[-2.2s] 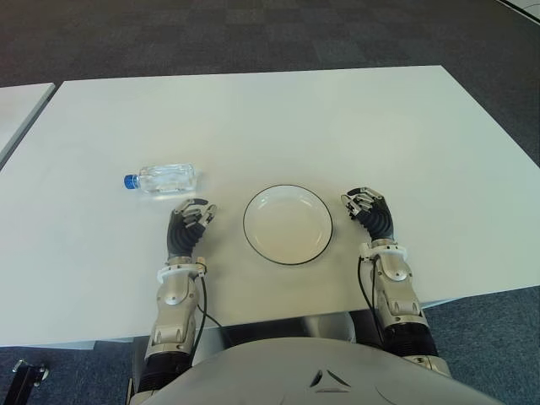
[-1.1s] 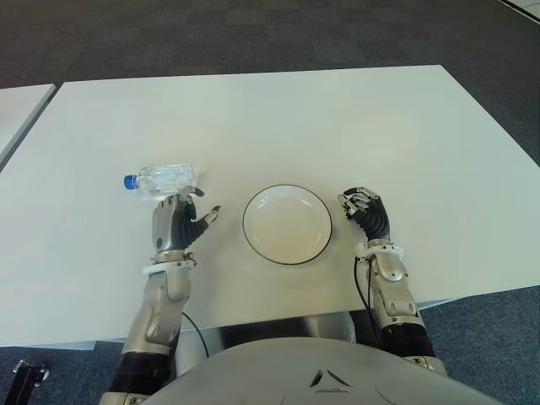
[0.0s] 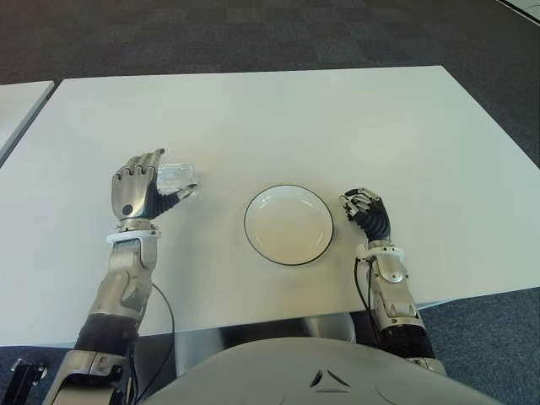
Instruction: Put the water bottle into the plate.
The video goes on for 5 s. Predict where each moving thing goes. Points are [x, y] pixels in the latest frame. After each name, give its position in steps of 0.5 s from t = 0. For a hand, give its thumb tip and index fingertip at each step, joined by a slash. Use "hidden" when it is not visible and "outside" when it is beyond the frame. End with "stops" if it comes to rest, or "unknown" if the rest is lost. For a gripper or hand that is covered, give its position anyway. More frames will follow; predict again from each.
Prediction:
clear water bottle with blue cap: [162, 179] [162, 179] [161, 176] [163, 174] [167, 172] [176, 173] [177, 173] [176, 172] [177, 172] stops
left robot hand: [196, 185]/[163, 150] [191, 178]/[158, 145] [189, 179]/[162, 150] [193, 181]/[169, 153] [199, 183]/[178, 153] [204, 188]/[190, 153] [204, 187]/[189, 155] [205, 186]/[186, 159] stops

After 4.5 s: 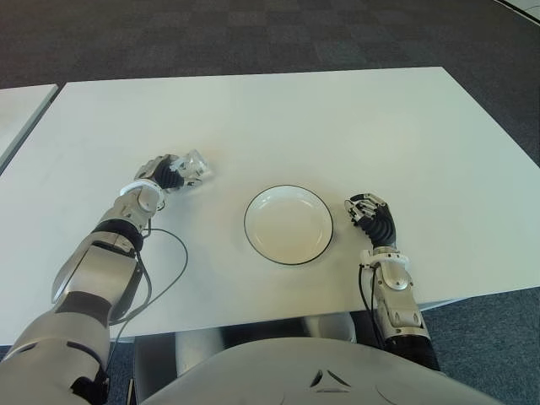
clear water bottle with blue cap: [178, 171] [181, 170] [186, 169] [199, 163] [214, 145] [241, 138] [266, 161] [284, 197] [284, 209] [286, 221] [287, 224]
left robot hand: [201, 181]/[180, 160] [204, 180]/[183, 159] [209, 178]/[189, 157] [221, 175]/[203, 149] [233, 163]/[218, 128] [257, 162]/[248, 119] [277, 187]/[276, 142] [288, 223]/[297, 179] [287, 234]/[298, 193] [288, 244]/[301, 205] [288, 248]/[308, 207]

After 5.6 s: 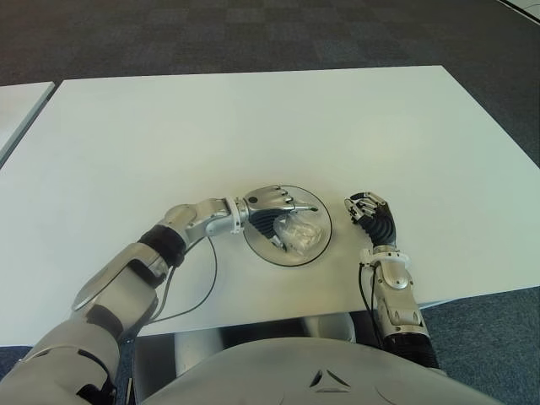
left robot hand: [286, 251]/[317, 209] [285, 251]/[319, 211] [288, 253]/[319, 212] [291, 255]/[319, 211] [295, 256]/[321, 211] [298, 242]/[321, 193] [301, 227]/[321, 174] [302, 209]/[313, 153] [288, 194]/[287, 137] [259, 182]/[248, 130] [231, 178]/[208, 142]

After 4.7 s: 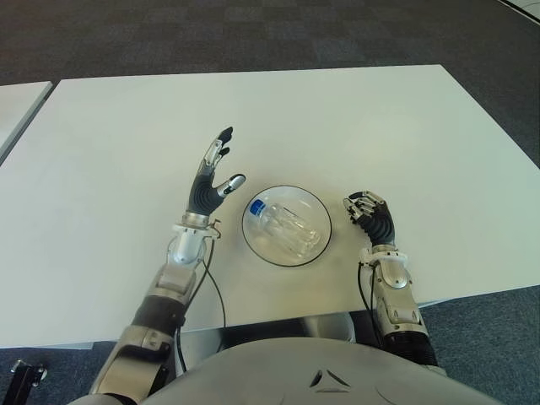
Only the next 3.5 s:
left robot hand: [245, 177]/[231, 128] [229, 186]/[206, 154] [226, 200]/[203, 177] [225, 205]/[205, 189] [224, 211]/[208, 201] [224, 212]/[210, 205] [226, 210]/[213, 202] [227, 208]/[215, 200]

